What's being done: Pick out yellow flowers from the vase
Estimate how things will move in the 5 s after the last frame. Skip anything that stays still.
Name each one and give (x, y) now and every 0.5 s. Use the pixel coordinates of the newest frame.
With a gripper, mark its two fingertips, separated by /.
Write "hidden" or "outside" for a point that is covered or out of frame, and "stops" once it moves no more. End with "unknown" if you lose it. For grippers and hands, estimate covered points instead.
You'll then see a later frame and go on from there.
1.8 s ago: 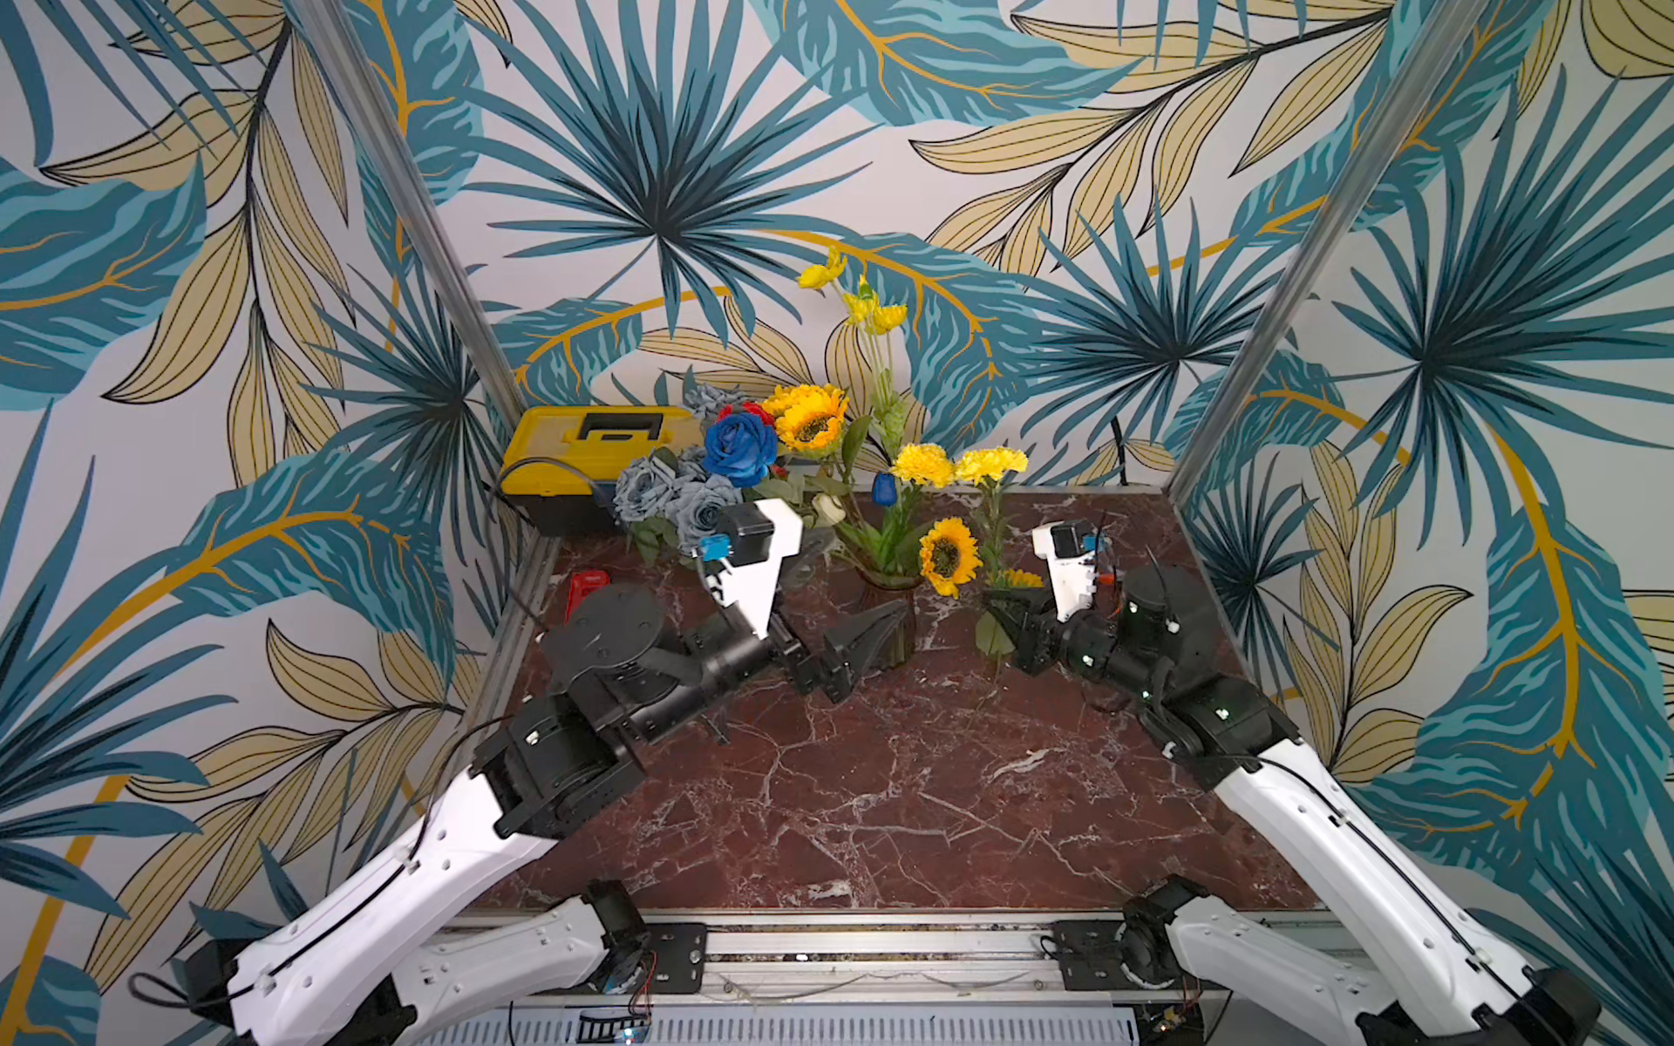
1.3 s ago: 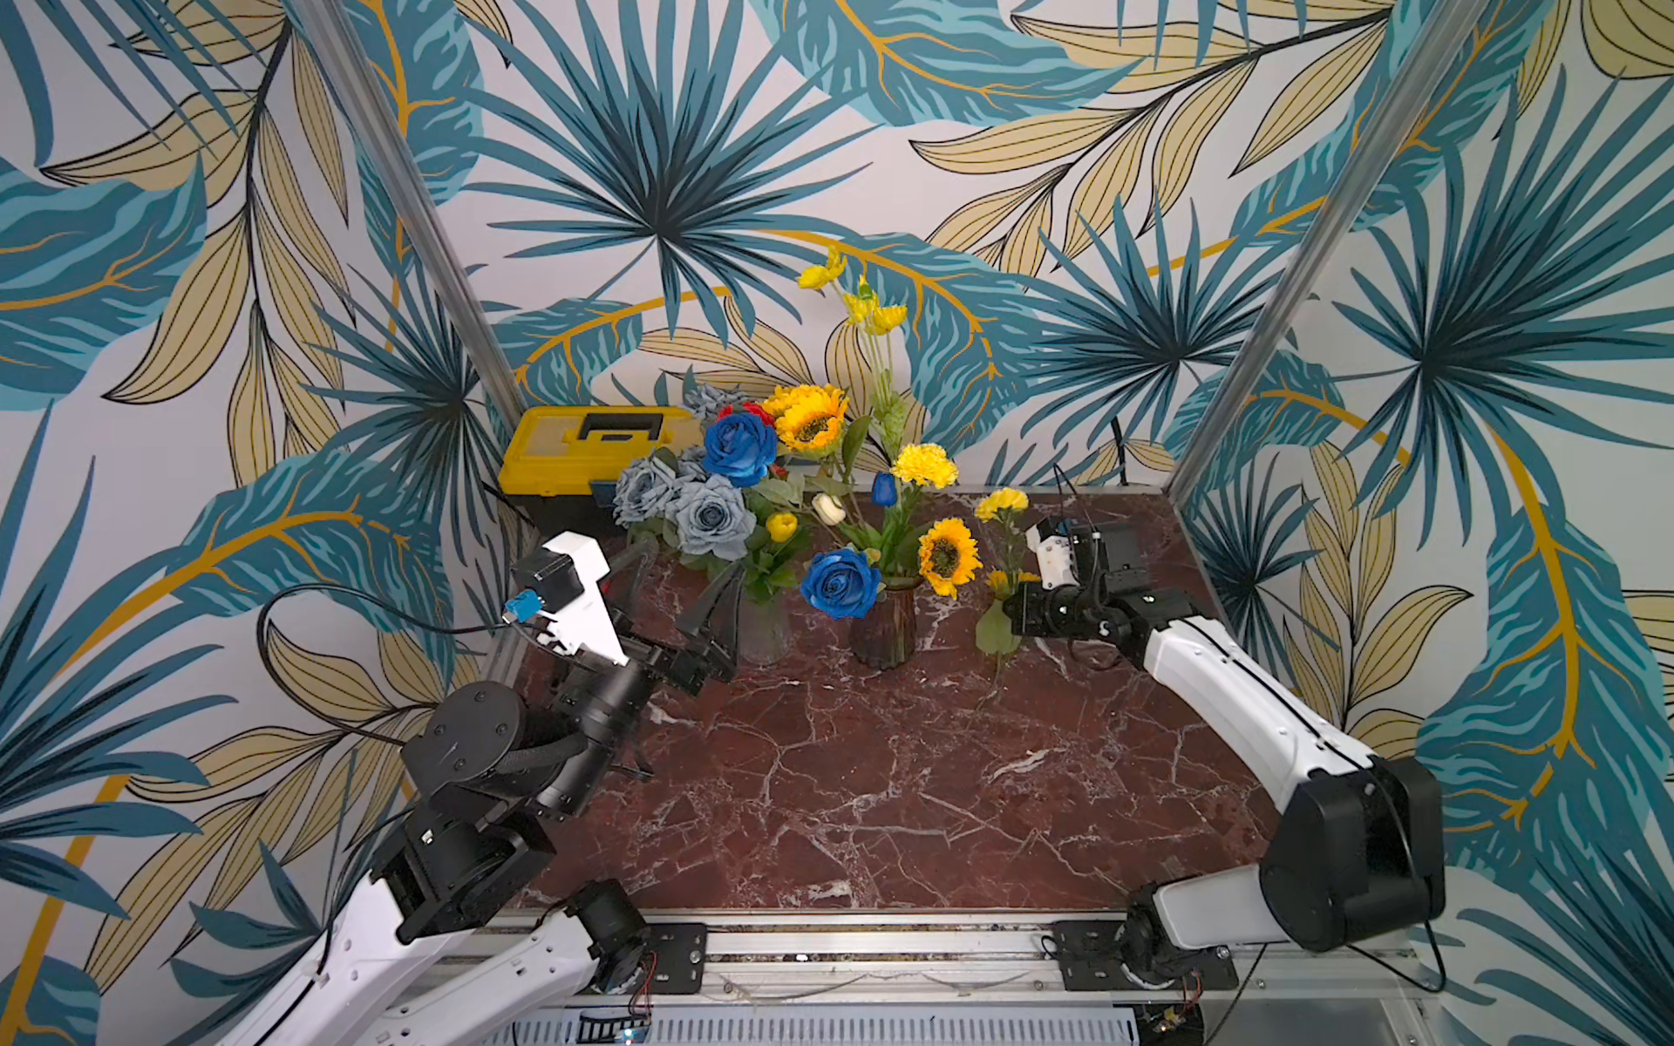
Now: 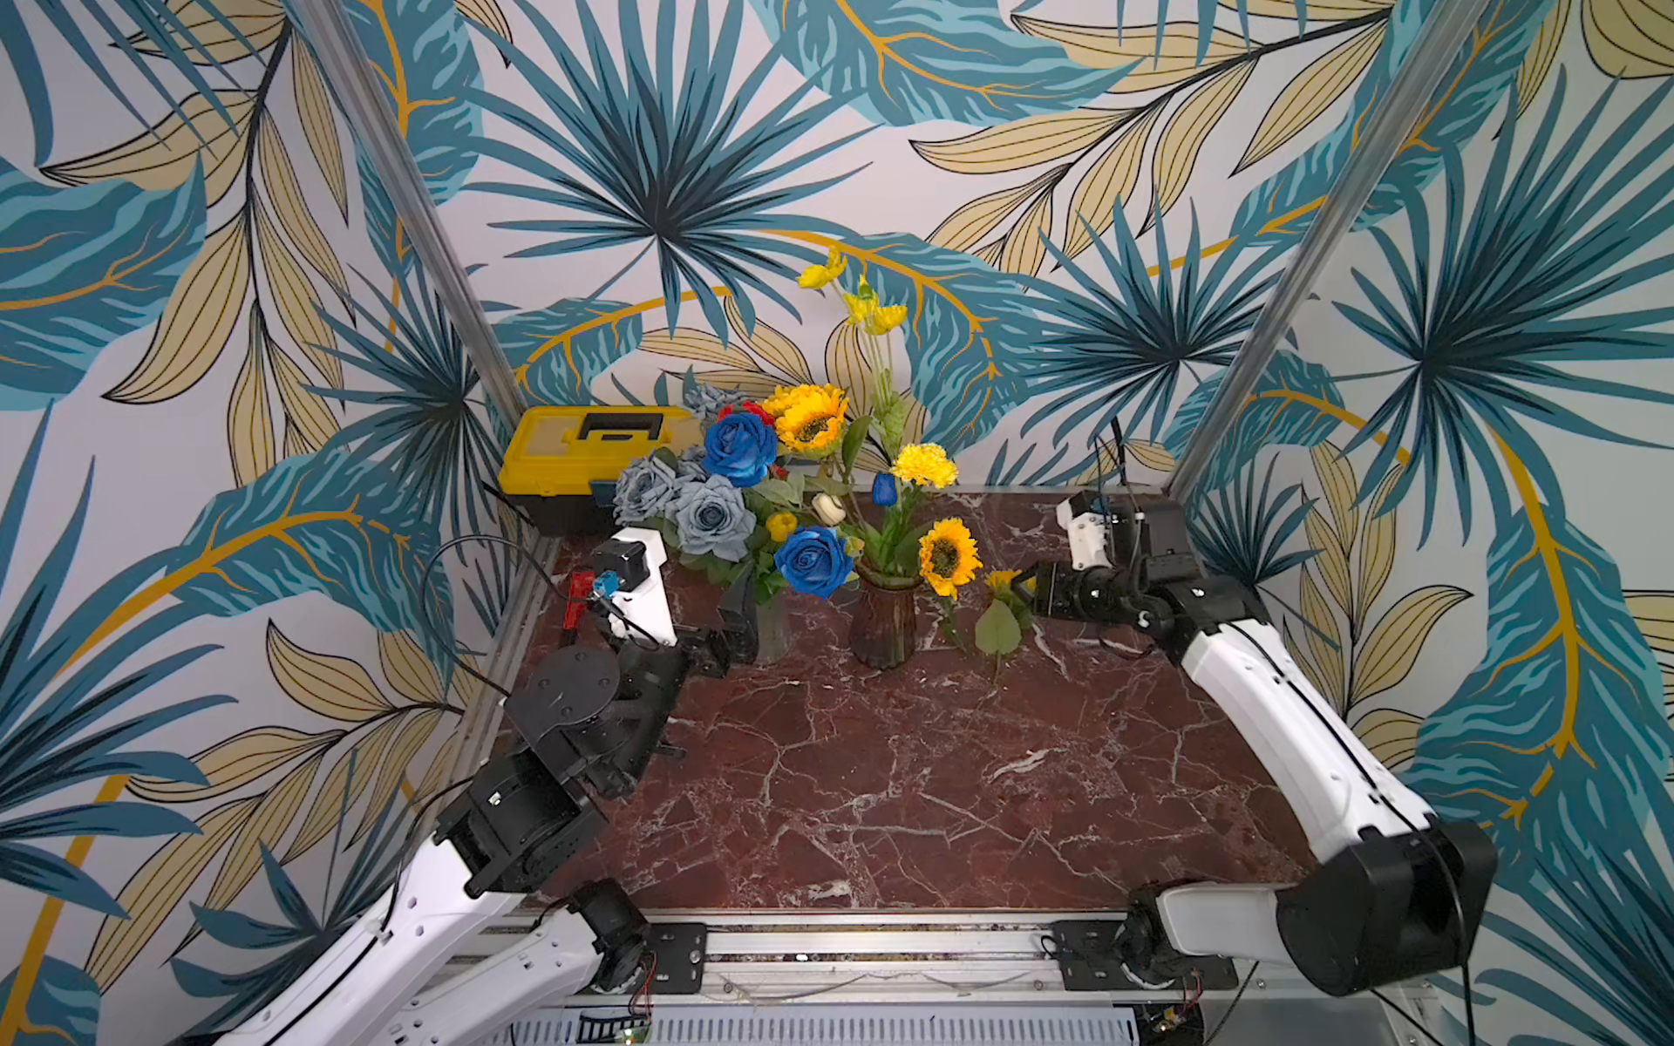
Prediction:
yellow carnation: (910, 528) (910, 528) (910, 528) (910, 528) (904, 525) (902, 521) (915, 507) (970, 477) (1072, 439) (1052, 492) (1029, 540)
robot's right gripper: (1013, 585)/(1040, 589) (977, 525)/(1001, 517) (928, 507)/(951, 494) (902, 506)/(926, 493) (900, 495)/(909, 489) (907, 489)/(909, 488) (923, 468)/(924, 467) (974, 419)/(975, 418) (1098, 384)/(1099, 383) (1090, 451)/(1091, 451) (1053, 510)/(1054, 510)

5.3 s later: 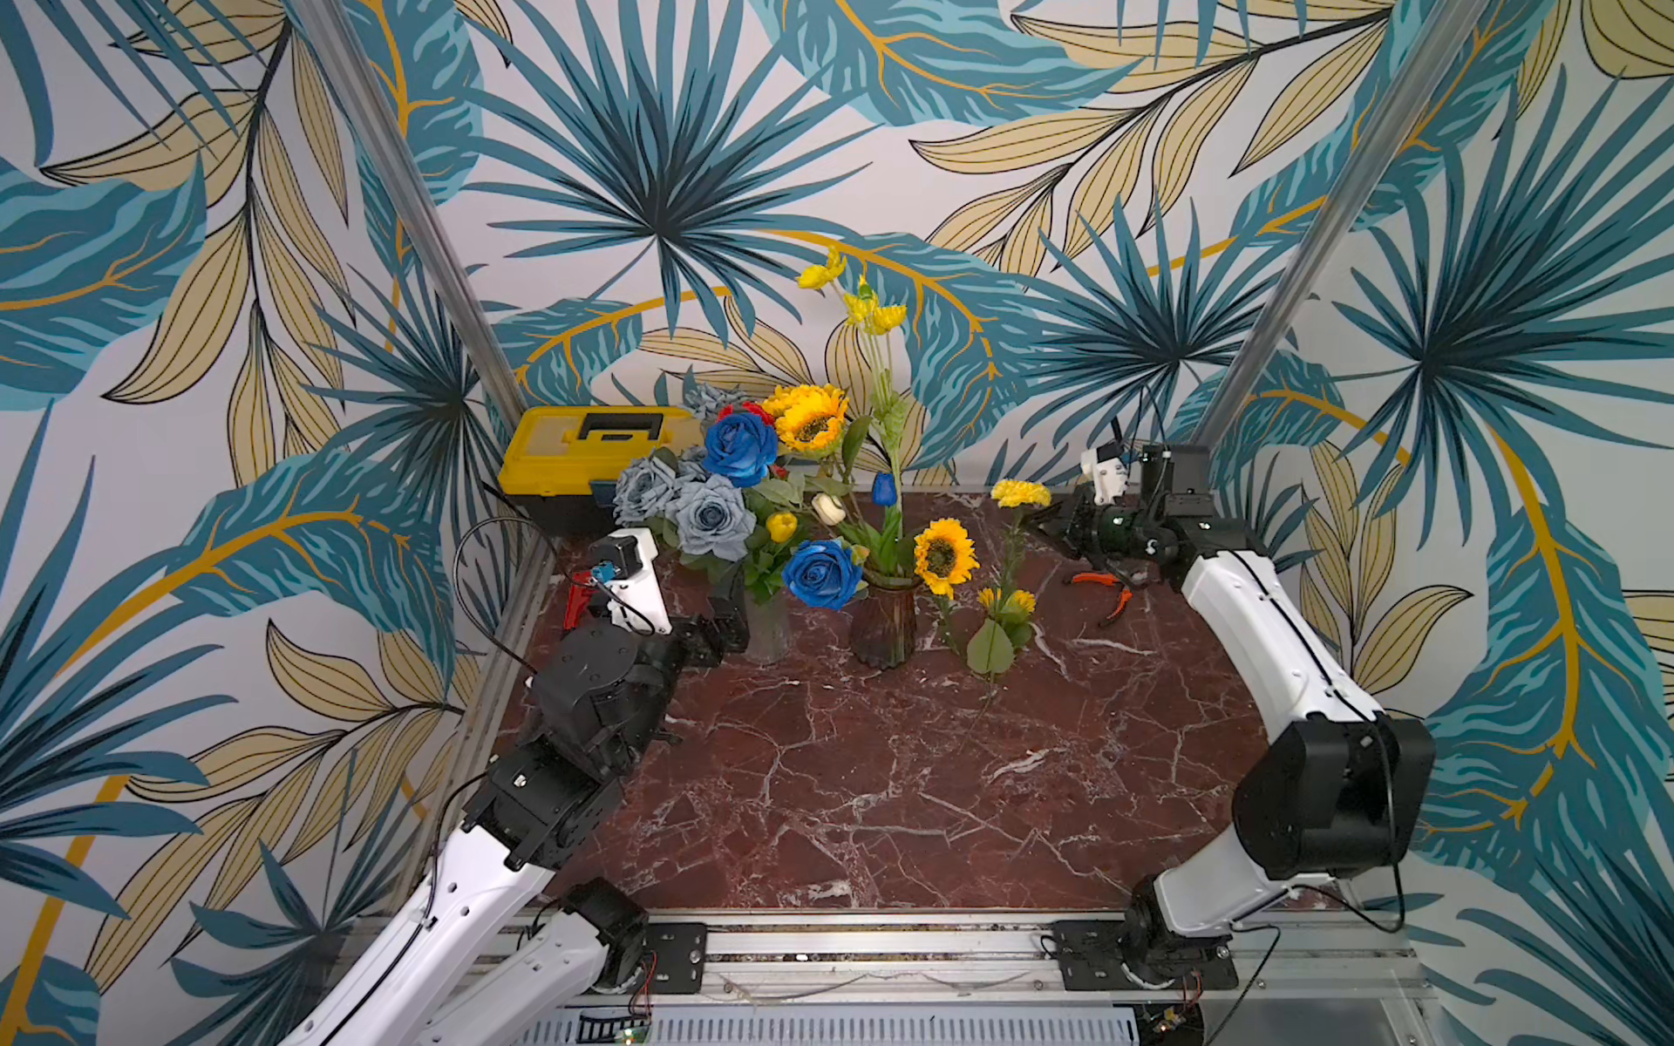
yellow carnation: (1007, 560) (978, 591) (960, 615) stops
robot's left gripper: (657, 567)/(740, 566) (658, 571)/(739, 570) (662, 571)/(744, 571) (661, 571)/(742, 570) (643, 579)/(723, 571) (637, 593)/(711, 581) (643, 600)/(716, 589) stops
robot's right gripper: (1022, 522)/(1023, 523) (998, 553)/(998, 553) (998, 549)/(1012, 562) (1008, 541)/(1032, 562) (990, 560)/(1025, 567) (949, 591)/(987, 586) (911, 598)/(948, 586) (909, 578)/(950, 563) (909, 561)/(943, 547) (916, 548)/(930, 542) (919, 544)/(930, 539)

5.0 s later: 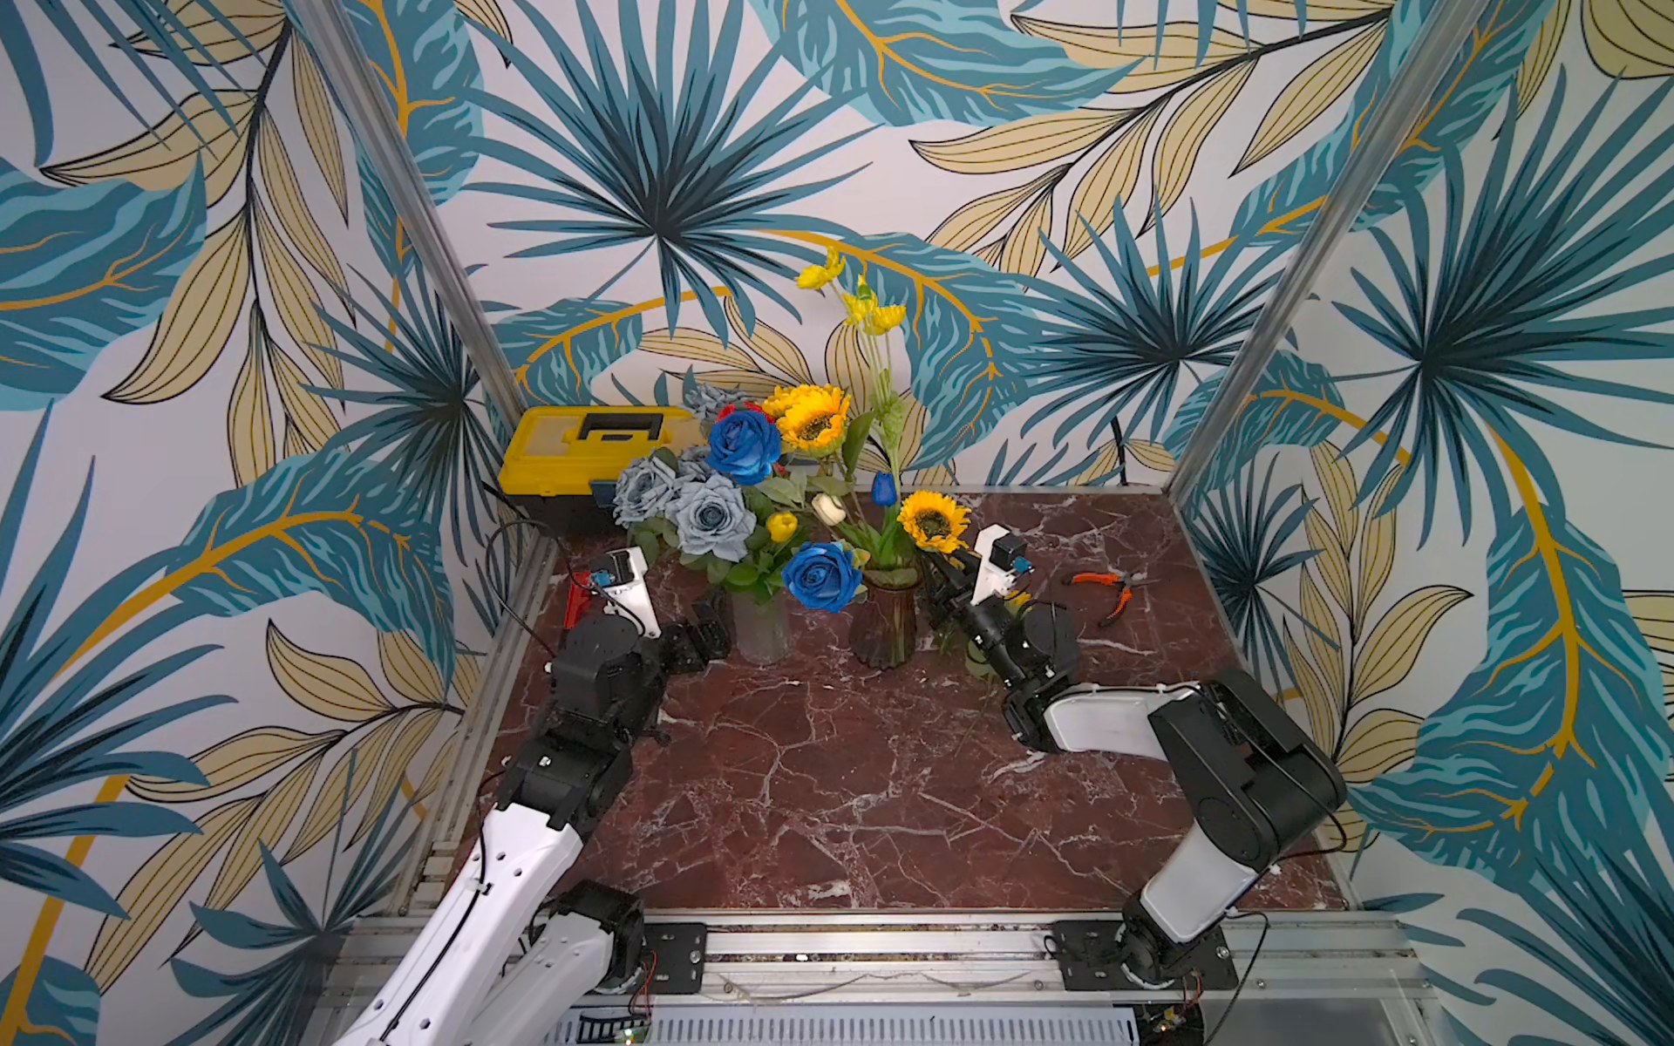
dark-centred sunflower: (918, 549) (931, 536) (953, 516) (997, 504) (1034, 529) (1049, 538) (1041, 540) (1051, 532) (1067, 520) (1078, 511) (1066, 517)
robot's left gripper: (650, 598)/(721, 588) (650, 599)/(721, 588) (650, 600)/(720, 589) (650, 600)/(720, 589) (650, 600)/(721, 589) (667, 598)/(736, 596) (770, 639)/(814, 671) (1013, 733)/(1054, 823) (1063, 631)/(1134, 698) (1032, 604)/(1094, 631) (1046, 572)/(1097, 591)
robot's right gripper: (919, 544)/(930, 539) (932, 531)/(940, 527) (956, 506)/(958, 505) (1025, 456)/(1026, 456) (1063, 486)/(1064, 486) (1065, 506)/(1066, 506) (1050, 517)/(1050, 517) (1061, 514)/(1062, 514) (1096, 502)/(1096, 503) (1110, 478)/(1111, 478) (1081, 481)/(1081, 482)

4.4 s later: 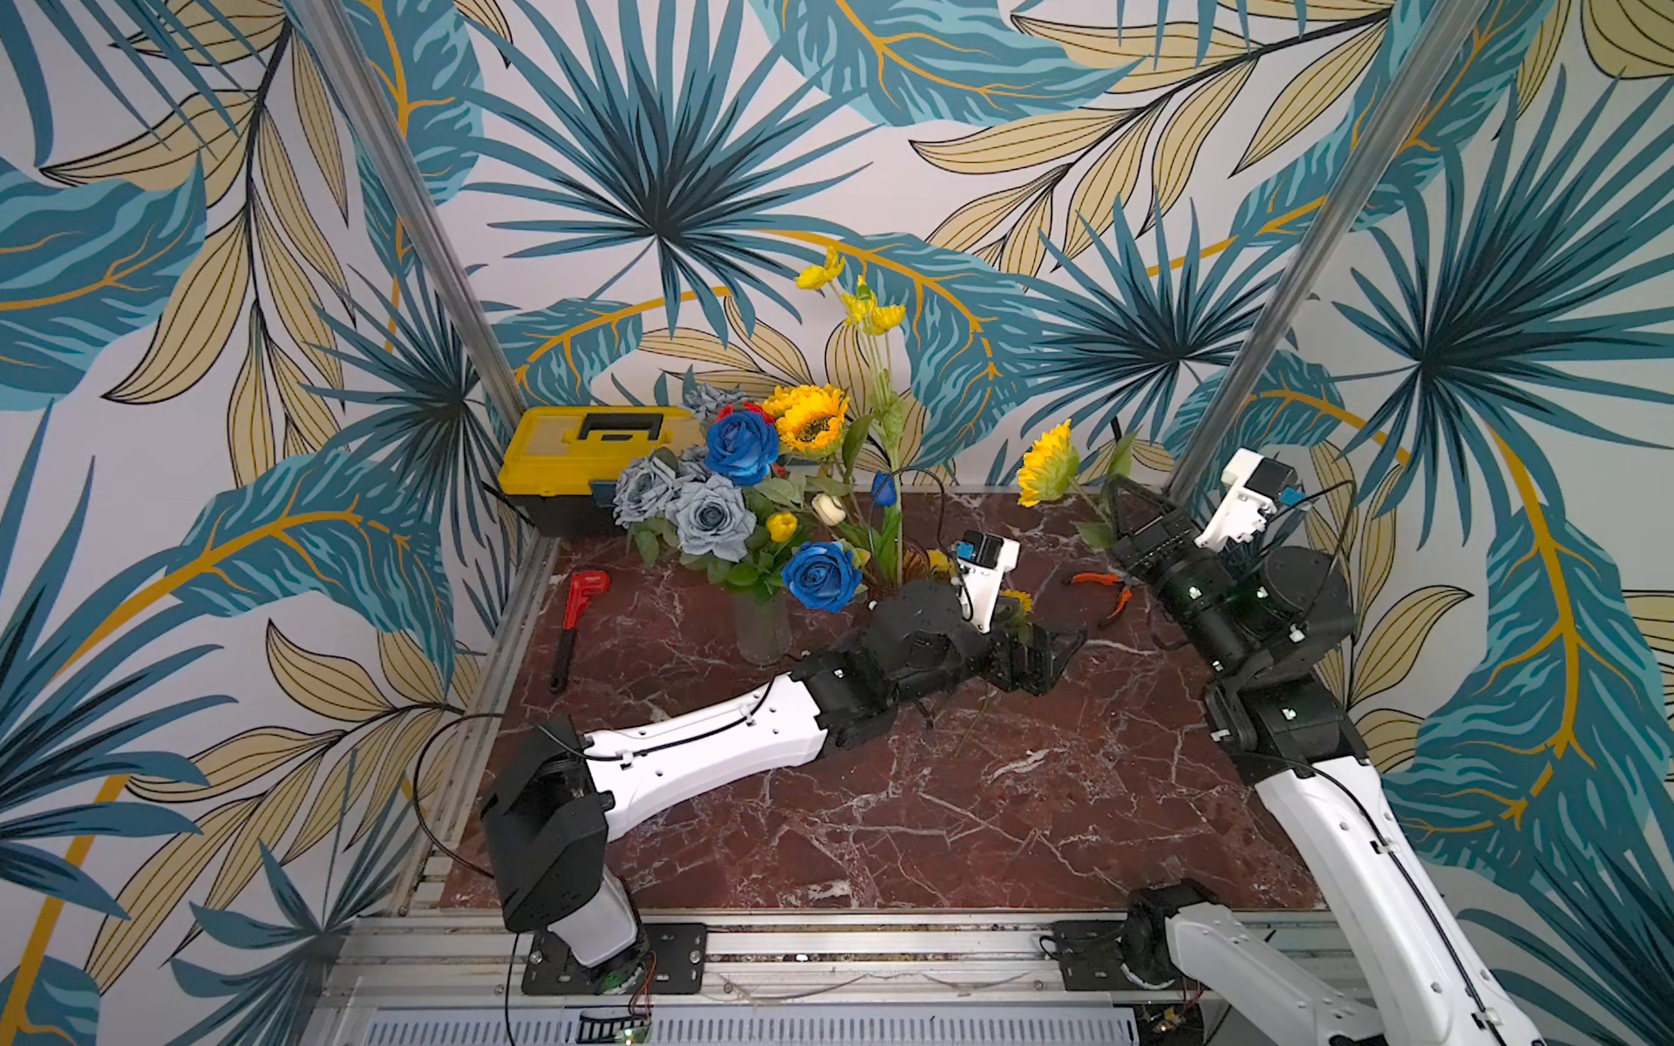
dark-centred sunflower: (1080, 510) (1068, 516) (1056, 522) (1048, 531) (1044, 546) (1042, 545) (1040, 541) (1038, 536) (1039, 548) (1037, 575) (1031, 612)
blue rose: (821, 578) (820, 578) (819, 578) (817, 577) (812, 573) (810, 570) (809, 568) (808, 565) (827, 557) (863, 558) (849, 556)
robot's left gripper: (1023, 606)/(1088, 635) (1054, 586)/(1106, 608) (1025, 559)/(1075, 568) (1036, 546)/(1084, 556) (1038, 537)/(1074, 545) (1049, 540)/(1066, 545) (1046, 537)/(1056, 541) (1054, 548)/(1059, 551) (1047, 559)/(1052, 561) (1047, 575)/(1052, 577) (1017, 601)/(1031, 603)
robot's right gripper: (1112, 479)/(1112, 480) (1089, 477)/(1089, 477) (1076, 485)/(1076, 486) (1068, 497)/(1068, 497) (1056, 508)/(1056, 508) (1051, 512)/(1051, 512) (1070, 516)/(1073, 535) (1078, 536)/(1094, 555) (1085, 543)/(1105, 563) (1091, 552)/(1115, 574) (1102, 565)/(1132, 589)

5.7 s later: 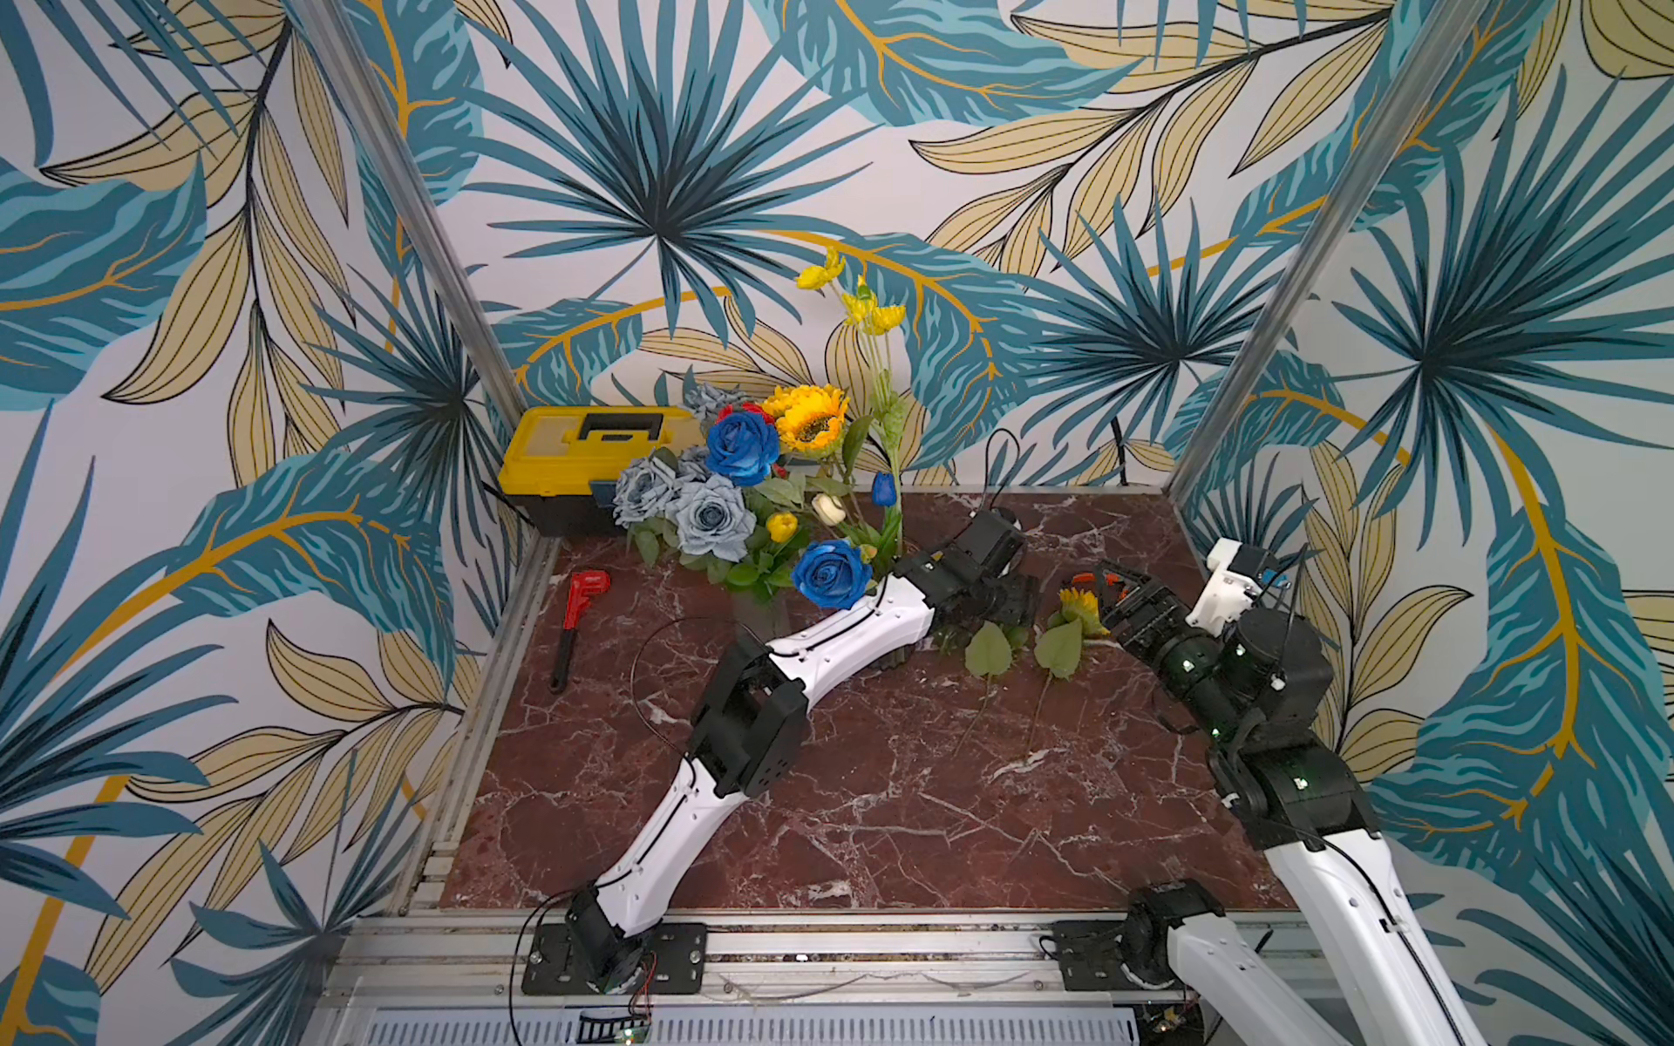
long-stemmed sunflower: (834, 481) (834, 481) (834, 481) (834, 481) (834, 481) (834, 481) (833, 482) (831, 483) (853, 465) (865, 450) (902, 409)
blue rose: (832, 573) (812, 565) (813, 565) (825, 569) (822, 579) (821, 578) (820, 579) (811, 566) (736, 511) (742, 534) (738, 536)
robot's left gripper: (994, 594)/(1043, 603) (1060, 558)/(1126, 598) (1043, 521)/(1114, 581) (742, 485)/(831, 510) (650, 567)/(731, 559) (668, 573)/(745, 565) (667, 575)/(741, 564) (664, 582)/(737, 568) (665, 582)/(736, 567) (662, 584)/(733, 570) (650, 589)/(722, 572)
robot's right gripper: (1099, 563)/(1129, 588) (1115, 553)/(1154, 583) (1098, 533)/(1140, 561) (993, 527)/(1025, 529) (904, 520)/(921, 505) (875, 532)/(887, 519) (850, 523)/(862, 510) (846, 523)/(849, 521) (858, 512)/(859, 510) (871, 499)/(872, 498) (893, 471)/(895, 470)

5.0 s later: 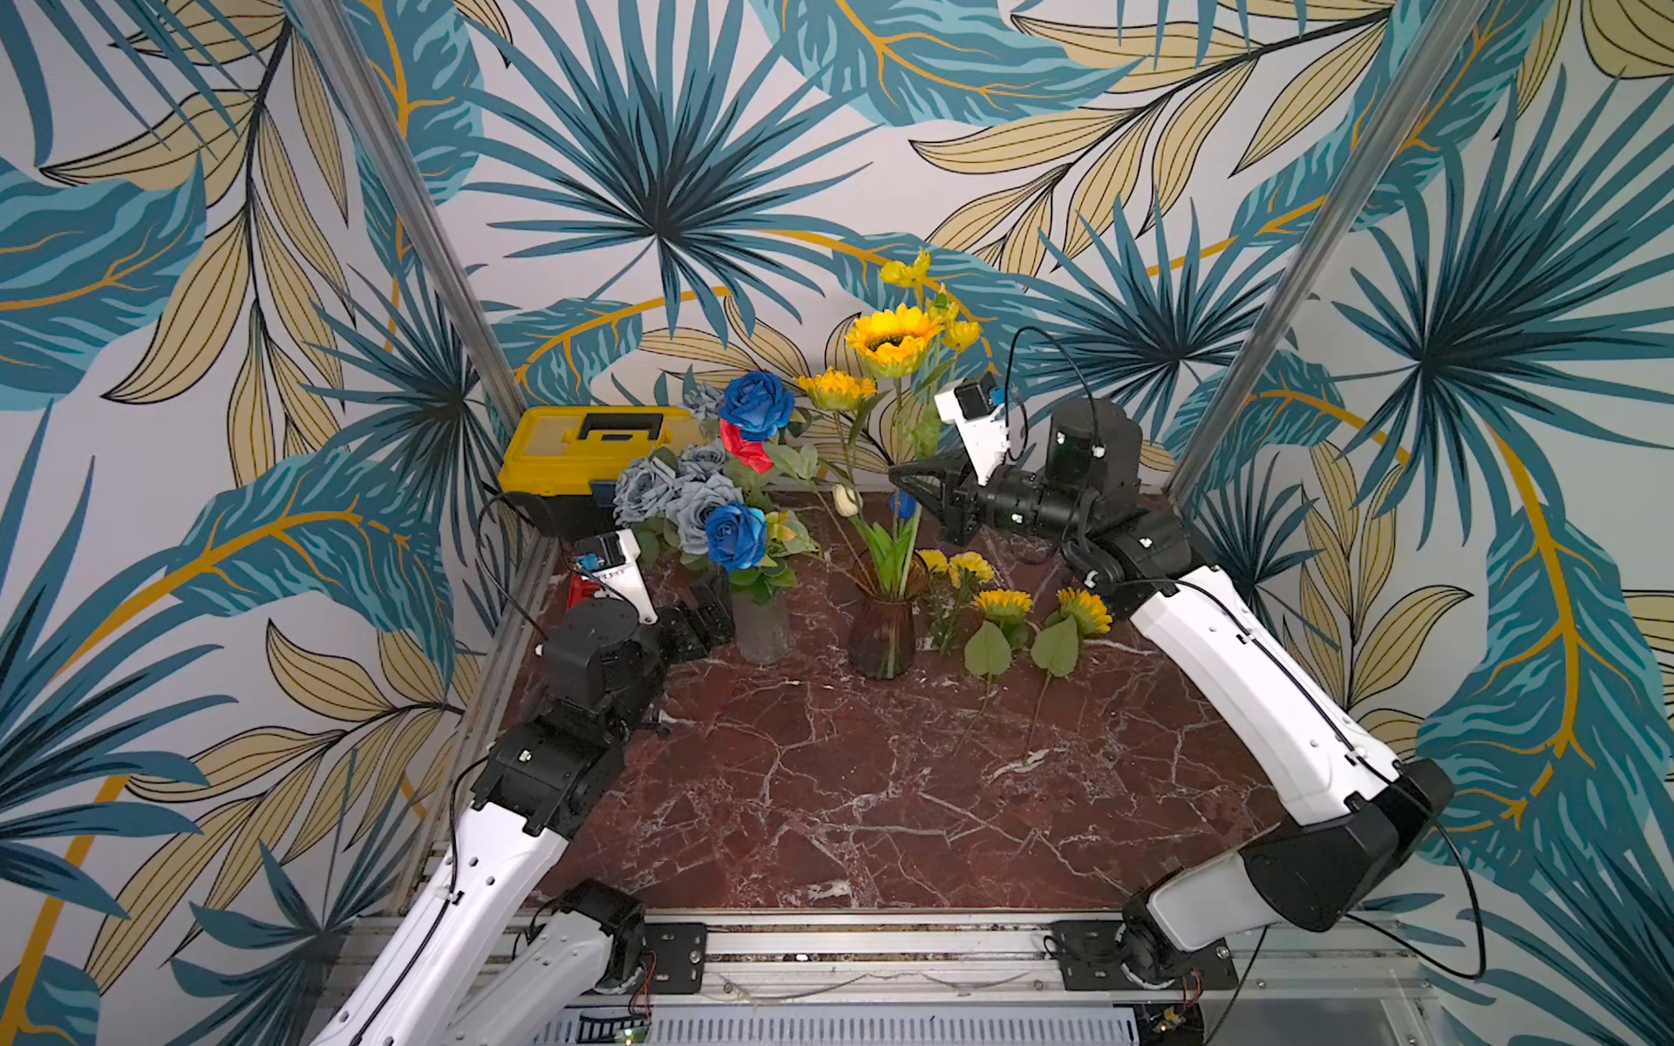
long-stemmed sunflower: (895, 416) (1012, 309) (1079, 361) (1064, 473) (1010, 557) (1004, 578) (1007, 583) (1007, 596) (1000, 602) (993, 608) (989, 612)
robot's left gripper: (651, 588)/(723, 572) (635, 604)/(710, 589) (637, 615)/(713, 606) stops
robot's right gripper: (891, 474)/(893, 472) (960, 389)/(962, 387) (1068, 407)/(1070, 406) (1038, 526)/(1040, 526) (1001, 560)/(1003, 561) (997, 580)/(998, 580) (1001, 583)/(1002, 584) (1004, 597)/(1005, 598) (997, 580)/(1018, 592) (1010, 539)/(1038, 553) (989, 460)/(1015, 464)

